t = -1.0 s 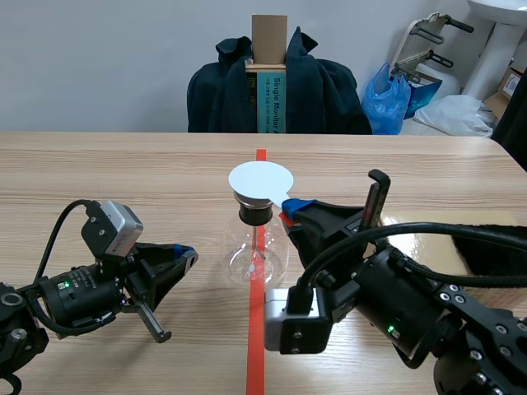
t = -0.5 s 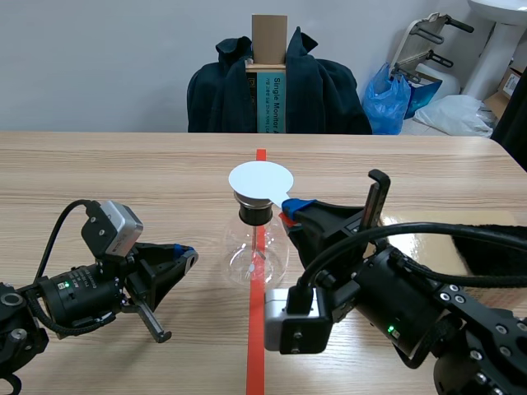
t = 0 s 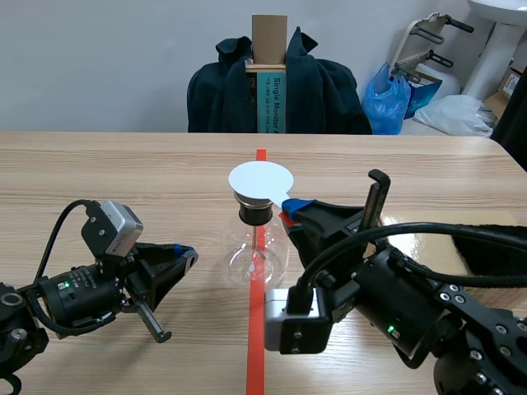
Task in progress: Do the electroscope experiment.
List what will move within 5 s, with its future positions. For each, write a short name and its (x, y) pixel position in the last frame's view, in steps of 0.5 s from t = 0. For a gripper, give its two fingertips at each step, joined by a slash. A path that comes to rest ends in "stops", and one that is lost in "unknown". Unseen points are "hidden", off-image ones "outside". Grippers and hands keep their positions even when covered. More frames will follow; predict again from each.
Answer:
round metal paddle with red-taped handle: (264, 188) (273, 184) (317, 173) (310, 173) (280, 181) (269, 184) (295, 176) (321, 171) (314, 172) (301, 175) (288, 178)
robot's right gripper: (286, 214)/(286, 213) (293, 210)/(294, 209) (332, 196)/(333, 195) (334, 195)/(334, 193) (295, 208)/(295, 207) (289, 211)/(289, 210) (309, 202)/(310, 201) (337, 194)/(337, 193) (297, 207)/(297, 206) (283, 214)/(283, 213) (295, 208)/(295, 207)

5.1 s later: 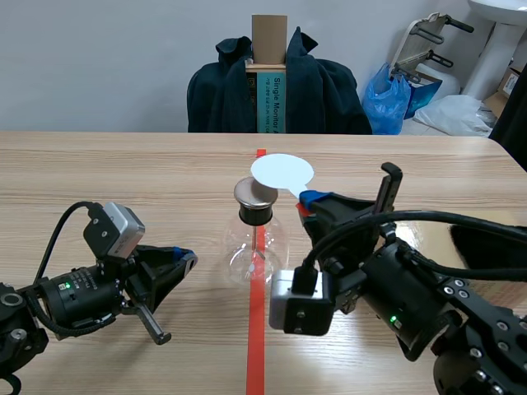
round metal paddle with red-taped handle: (285, 179) (371, 91) (458, 3) (444, 160) (443, 256) (437, 247) stops
robot's left gripper: (190, 255)/(190, 255) (174, 266)/(174, 266) (97, 244)/(129, 284) (54, 234)/(103, 318) (30, 218)/(87, 311) stops
robot's right gripper: (305, 204)/(305, 203) (353, 178)/(353, 177) (458, 28)/(459, 26) (462, 193)/(464, 191) (455, 288)/(456, 287) (449, 280)/(464, 262) (442, 307)/(486, 246) (472, 372)/outside (413, 172)/(505, 79) (349, 203)/(413, 119) (349, 256)/(409, 171)

